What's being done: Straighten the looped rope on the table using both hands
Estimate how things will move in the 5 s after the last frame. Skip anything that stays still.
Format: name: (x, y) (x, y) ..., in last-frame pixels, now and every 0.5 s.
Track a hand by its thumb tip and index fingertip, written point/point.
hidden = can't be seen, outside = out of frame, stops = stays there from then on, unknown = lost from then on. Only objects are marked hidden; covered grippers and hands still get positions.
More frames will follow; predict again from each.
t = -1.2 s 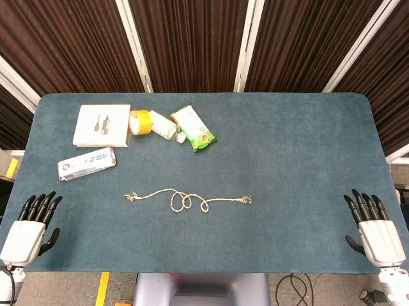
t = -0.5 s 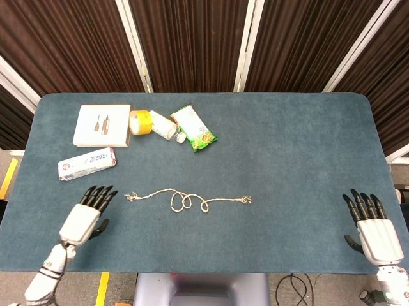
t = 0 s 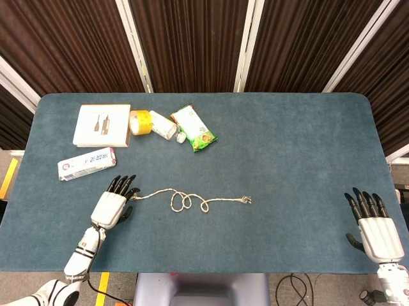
left robot hand: (131, 207)/(139, 190) (134, 201)/(138, 193) (136, 199)/(139, 194) (136, 199)/(139, 193) (132, 199)/(134, 193) (127, 200)/(129, 194) (122, 200)/(124, 194) (121, 200)/(123, 193) (119, 198)/(121, 192) stops
right robot hand: (348, 235)/(346, 194) (348, 233)/(346, 193) (348, 233)/(347, 193) (348, 233)/(347, 193) (332, 228)/(328, 192) (292, 214)/(285, 190) (257, 203)/(252, 189) (241, 198)/(237, 191) (239, 198)/(235, 190) (242, 198)/(238, 190) (248, 196)/(244, 187)

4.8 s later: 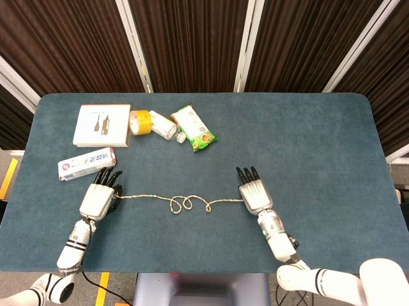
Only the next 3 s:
beige rope: (184, 201) (191, 197) (204, 193) (211, 198) (214, 200) stops
left robot hand: (119, 198)/(121, 192) (110, 198)/(112, 191) (96, 198)/(98, 192) (98, 201)/(100, 194) (104, 203)/(107, 196) (108, 205)/(114, 184) (94, 203)/(98, 175)
right robot hand: (243, 198)/(240, 190) (269, 192)/(265, 182) (311, 186)/(308, 176) (324, 192)/(322, 182) (327, 196)/(324, 186) (325, 203)/(318, 178) (333, 196)/(327, 168)

